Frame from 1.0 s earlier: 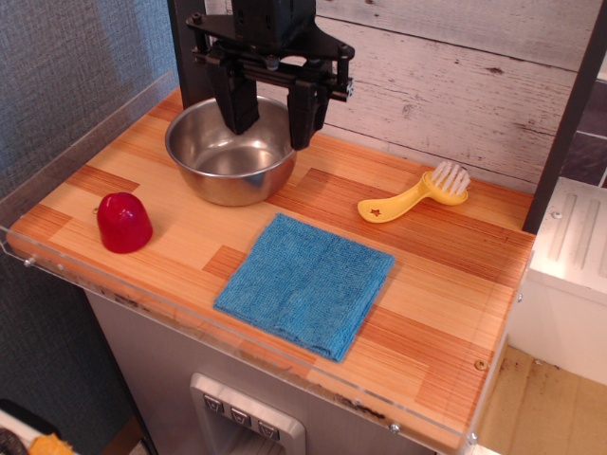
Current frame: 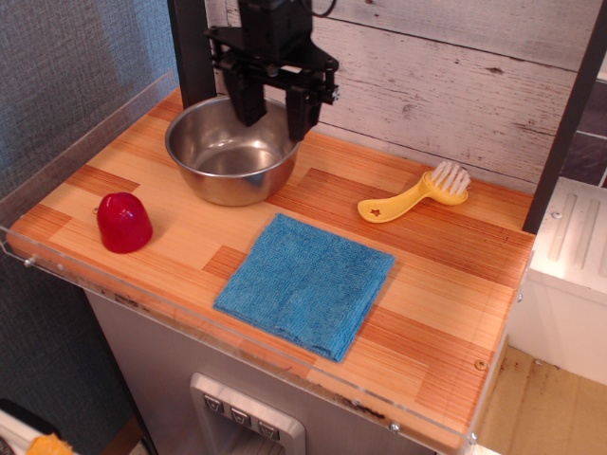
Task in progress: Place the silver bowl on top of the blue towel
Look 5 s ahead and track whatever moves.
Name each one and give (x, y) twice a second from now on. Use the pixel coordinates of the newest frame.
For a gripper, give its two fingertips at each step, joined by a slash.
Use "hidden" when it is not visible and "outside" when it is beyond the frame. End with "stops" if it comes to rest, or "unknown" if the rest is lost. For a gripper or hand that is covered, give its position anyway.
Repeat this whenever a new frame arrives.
silver bowl: (233, 151) (233, 151) (233, 151) (232, 150) (227, 149) (217, 129) (226, 106) (241, 168) (278, 231) (294, 254) (300, 260)
black robot gripper: (253, 121)/(297, 137) (263, 137)/(303, 155) (264, 160)/(308, 179) (262, 166)/(308, 186) (272, 172)/(286, 179) (265, 141)/(275, 147) (274, 116)/(285, 121) (293, 184)/(304, 191) (325, 269)/(337, 276) (336, 302)/(348, 311) (325, 274)/(364, 311)

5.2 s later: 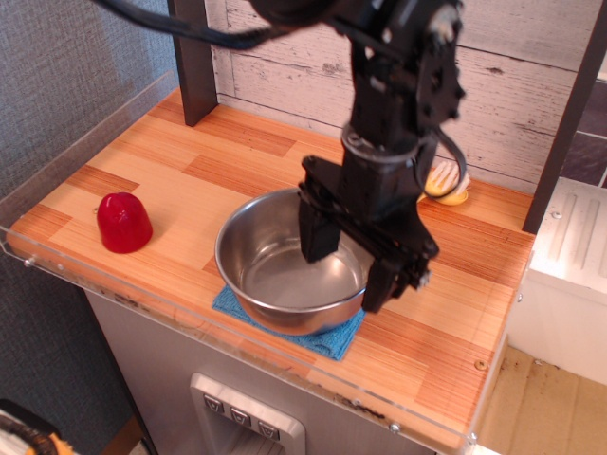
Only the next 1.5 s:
black robot gripper: (319, 257)/(371, 307) (291, 141)/(355, 174) (263, 94)/(322, 118) (261, 92)/(315, 114)

